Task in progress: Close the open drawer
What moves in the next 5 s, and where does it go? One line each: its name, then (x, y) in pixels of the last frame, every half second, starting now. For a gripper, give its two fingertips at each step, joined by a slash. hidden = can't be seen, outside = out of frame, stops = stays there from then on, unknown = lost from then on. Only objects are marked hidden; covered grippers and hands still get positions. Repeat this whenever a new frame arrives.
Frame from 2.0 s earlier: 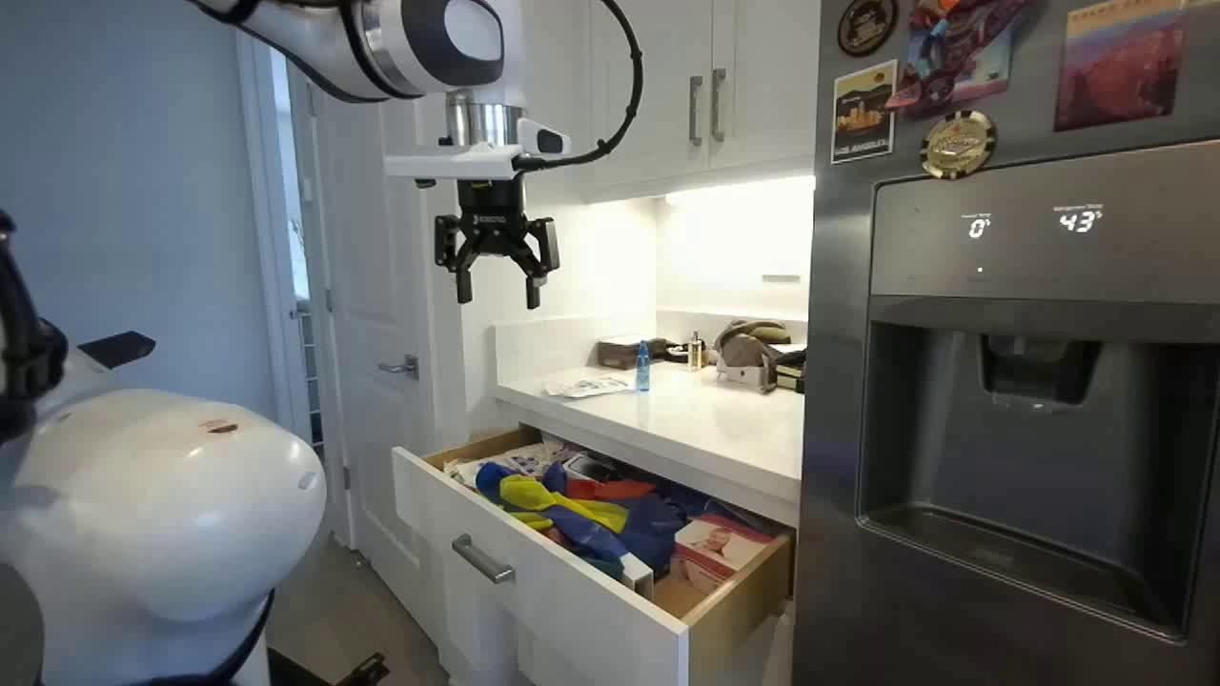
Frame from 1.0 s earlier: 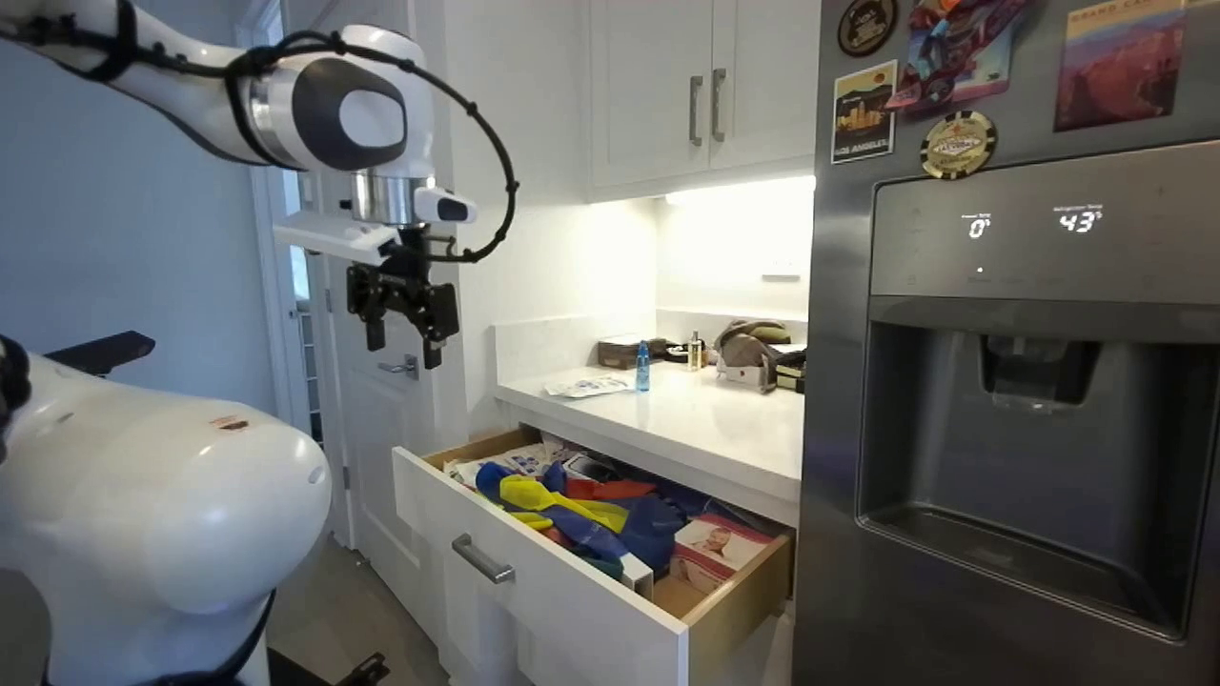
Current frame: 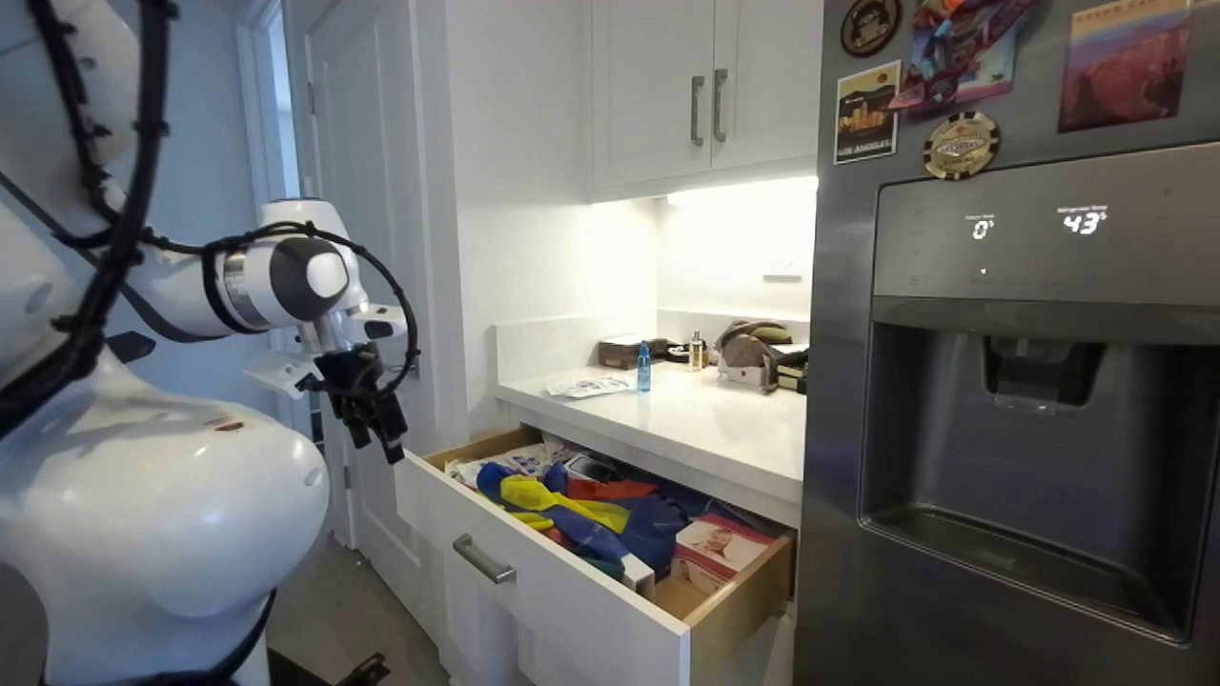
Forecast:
white drawer with metal handle: (583, 553) (583, 553) (583, 553) (583, 553) (583, 553) (583, 553) (588, 551) (594, 548) (601, 544) (612, 537) (623, 529)
gripper: (397, 457)/(365, 443) (407, 532)/(391, 521) (402, 523)/(401, 523) (415, 518)/(414, 518) (432, 520)/(431, 520) (456, 532)/(456, 532) (472, 542)/(472, 542) (482, 529)/(481, 529) (495, 521)/(495, 521) (525, 515)/(525, 515) (561, 504)/(561, 504)

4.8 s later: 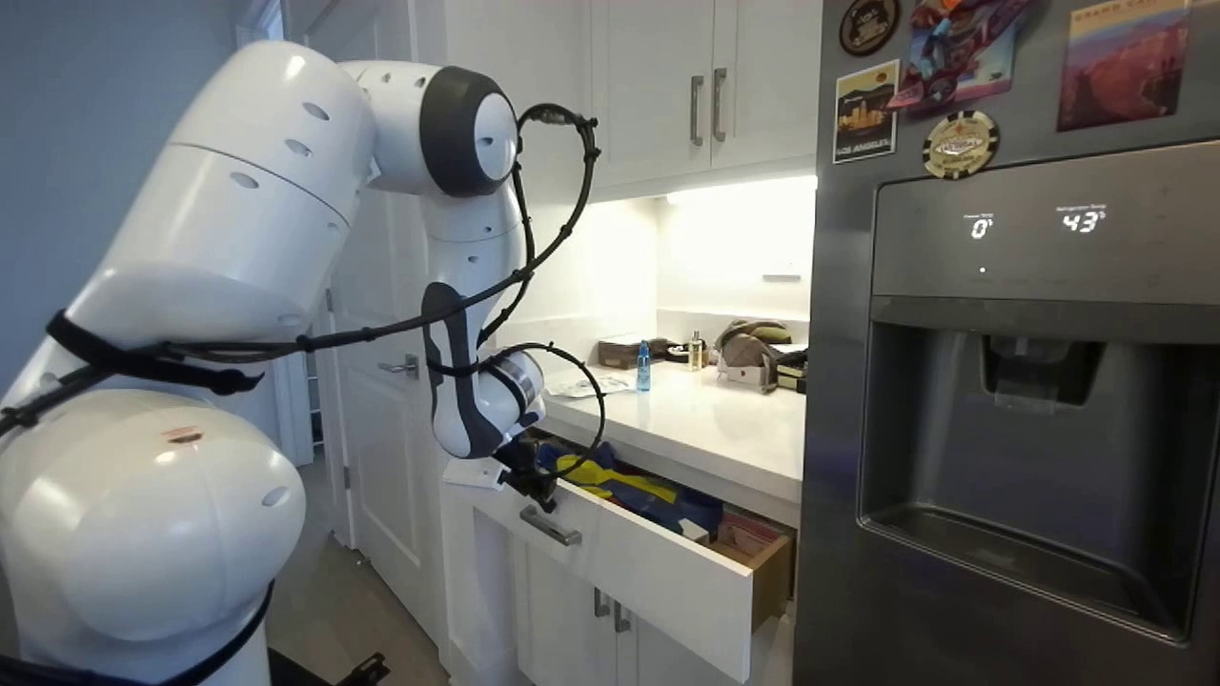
white drawer with metal handle: (620, 532) (629, 526) (637, 520) (639, 516) stops
gripper: (549, 509)/(548, 509) (577, 499)/(576, 499) (593, 498)/(593, 498) (601, 494)/(601, 494) (609, 491)/(608, 491) (613, 489)/(613, 489) (613, 489)/(612, 489) (599, 481)/(599, 481) (570, 474)/(569, 473) (539, 465)/(537, 465) (531, 443)/(499, 438)

